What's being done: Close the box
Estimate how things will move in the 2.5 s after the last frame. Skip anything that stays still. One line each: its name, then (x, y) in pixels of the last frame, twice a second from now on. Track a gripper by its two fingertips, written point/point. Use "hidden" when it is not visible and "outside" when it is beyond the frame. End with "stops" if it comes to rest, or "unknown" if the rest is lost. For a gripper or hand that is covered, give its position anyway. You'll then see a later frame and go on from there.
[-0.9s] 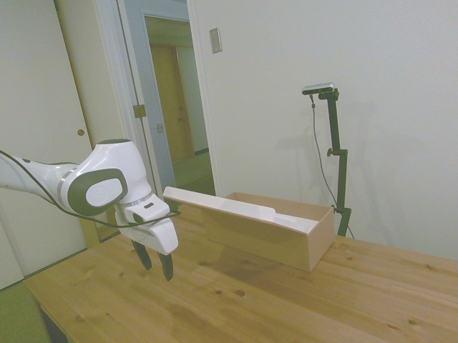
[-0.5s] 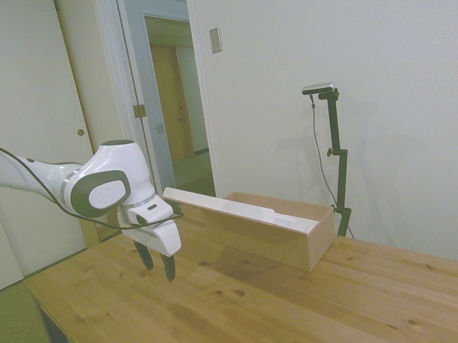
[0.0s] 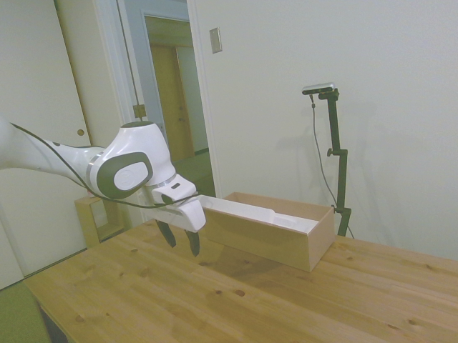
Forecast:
brown cardboard box: (262, 227) (262, 225) (260, 214) (265, 212) (267, 217) (270, 223)
robot gripper: (173, 247)/(196, 256) (190, 221)/(213, 225) (214, 182)/(239, 184) (223, 172)/(248, 174) (203, 192)/(226, 196) (184, 211)/(204, 219)

